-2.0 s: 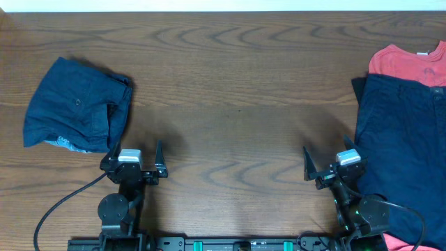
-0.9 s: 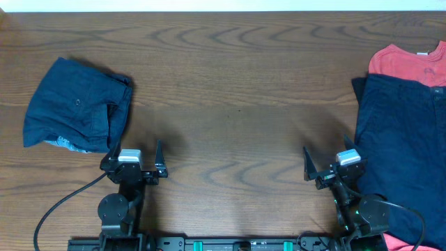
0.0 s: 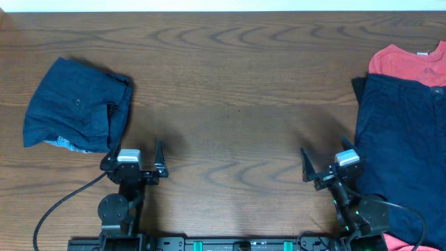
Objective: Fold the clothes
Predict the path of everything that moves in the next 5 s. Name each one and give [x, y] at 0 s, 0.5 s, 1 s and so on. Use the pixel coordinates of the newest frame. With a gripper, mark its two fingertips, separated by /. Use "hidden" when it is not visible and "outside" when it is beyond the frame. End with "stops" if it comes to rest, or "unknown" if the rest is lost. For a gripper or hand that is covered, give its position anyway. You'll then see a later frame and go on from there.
navy blue shorts: [410, 158] [410, 158] [410, 158] [410, 158] [410, 158] [410, 158] [410, 158] [410, 158] [410, 158] [401, 150] [373, 136]
robot's left gripper: [121, 140]/[159, 142] [128, 136]/[165, 141] [115, 124]/[155, 121] [125, 122]/[162, 115] [129, 122]/[165, 116] [129, 122]/[165, 115] [129, 121]/[165, 115] [129, 120]/[165, 113] [129, 117]/[165, 111] [129, 117]/[165, 111] [118, 104]/[158, 99]
robot's right gripper: [303, 149]/[339, 137] [300, 151]/[336, 134] [303, 115]/[338, 111] [321, 68]/[353, 76] [365, 65]/[383, 80] [369, 82]/[380, 89] [374, 82]/[384, 87] [360, 68]/[381, 76] [366, 78]/[378, 83] [387, 65]/[387, 65] [339, 12]/[339, 12]

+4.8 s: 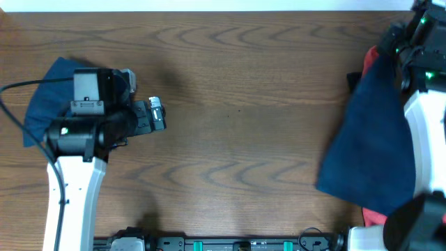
navy blue shorts: [387, 139] [353, 131] [326, 124] [326, 124] [326, 124] [280, 124] [241, 123] [236, 123] stops
black garment: [378, 139] hidden hidden hidden [373, 143] [372, 143] [371, 143] [371, 143] [388, 150] [392, 152] [392, 152]
robot's left gripper: [127, 115]/[164, 108] [87, 102]/[134, 95] [142, 87]/[179, 84] [212, 89]/[232, 95] [219, 94]/[227, 97] [190, 108]/[191, 108] [137, 110]/[138, 110] [140, 104]/[154, 101] [147, 111]/[162, 108] [155, 108]/[169, 107] [139, 103]/[168, 105]
robot's right gripper: [394, 24]/[394, 24] [226, 62]/[257, 45] [300, 49]/[338, 50] [321, 74]/[357, 82] [315, 83]/[350, 90] [317, 86]/[352, 94] [343, 86]/[375, 100] [360, 119]/[360, 119] [390, 128]/[390, 128] [395, 77]/[404, 89] [337, 85]/[355, 94]

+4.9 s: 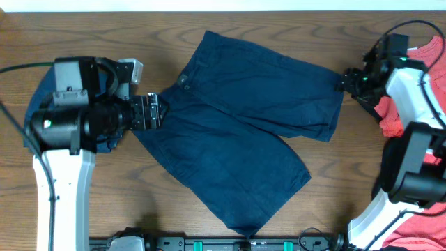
navy blue shorts: [236, 123] [241, 119] [246, 116] [250, 115] [254, 114] [261, 112] [272, 109] [272, 109] [270, 110] [268, 111] [267, 112]
robot's left gripper: [140, 102]/[169, 105] [139, 103]/[168, 106] [139, 103]/[168, 106] [133, 103]/[167, 106] [128, 108]/[161, 108] [130, 114]/[162, 113] [130, 114]/[163, 114] [156, 128]/[181, 129] [169, 145]/[181, 145] [174, 157]/[174, 157] [161, 157]/[185, 153]
robot's right gripper: [337, 87]/[356, 96] [336, 83]/[343, 87] [348, 32]/[350, 33] [341, 47]/[354, 54] [327, 106]/[344, 115] [323, 137]/[324, 137] [345, 95]/[361, 103] [333, 100]/[351, 110] [325, 132]/[346, 144] [324, 154]/[343, 168] [329, 153]/[347, 167]

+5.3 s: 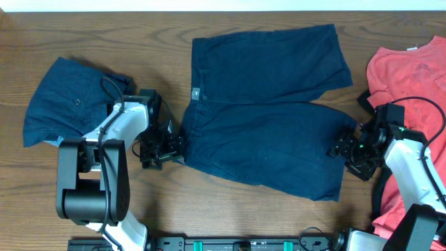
navy blue shorts: [267, 112] [268, 111] [269, 111] [270, 110] [267, 108] [258, 106] [255, 108] [259, 106] [257, 103] stops
robot's left gripper: [162, 167]/[184, 161] [180, 158]/[181, 157] [181, 153]/[181, 152] [181, 153]/[181, 153] [180, 153]/[181, 153] [165, 150]/[166, 150] [159, 157]/[160, 157] [165, 115]/[166, 115] [153, 119]/[178, 113] [169, 138]/[191, 134] [191, 149]/[192, 149]
robot's right gripper: [329, 153]/[348, 169] [329, 154]/[348, 169] [328, 171]/[345, 184] [321, 185]/[334, 199] [330, 184]/[330, 184] [353, 135]/[353, 135] [364, 110]/[364, 110] [340, 53]/[340, 53] [312, 48]/[329, 59] [322, 101]/[342, 111] [321, 106]/[340, 114]

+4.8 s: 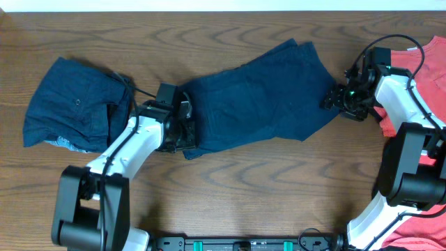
navy blue shorts: [256, 101] [256, 101] [256, 102] [251, 108] [244, 114] [243, 115] [245, 116] [245, 117] [247, 118] stops
robot's left gripper: [185, 142]/[199, 141] [181, 158]/[184, 158] [181, 150]/[199, 148] [181, 171]/[182, 171] [165, 164]/[166, 164] [147, 171]/[154, 170] [171, 133]/[177, 132] [164, 154]/[169, 153] [151, 134]/[156, 133] [136, 130]/[166, 123] [152, 134]/[181, 128]
robot's right gripper: [322, 106]/[341, 114] [322, 107]/[340, 115] [313, 107]/[336, 113] [316, 103]/[336, 107] [319, 122]/[320, 122] [314, 126]/[326, 131] [316, 90]/[340, 94] [311, 111]/[323, 114] [326, 130]/[328, 131] [324, 101]/[338, 105] [294, 128]/[299, 129]

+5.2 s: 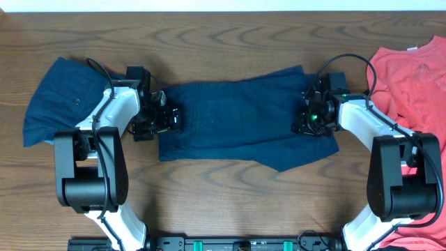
navy blue shorts: [248, 119] [254, 120] [242, 136] [202, 136] [202, 135] [222, 135] [228, 135] [229, 135] [230, 135] [236, 134] [240, 133]
robot's left gripper: [154, 135]/[182, 129] [182, 130]/[187, 129] [168, 148]/[169, 148] [144, 126]/[145, 126] [147, 126]/[148, 126] [191, 116]/[192, 116] [236, 126]/[238, 126] [228, 127]/[256, 127] [192, 122]/[217, 121] [192, 140]/[212, 141] [198, 153]/[215, 155]
robot's right gripper: [293, 129]/[298, 130] [293, 128]/[298, 129] [298, 127]/[301, 128] [293, 116]/[297, 116] [273, 135]/[273, 135] [270, 135]/[270, 135] [270, 135]/[270, 135] [261, 134]/[272, 136] [278, 118]/[296, 118] [265, 129]/[270, 128] [277, 124]/[289, 124]

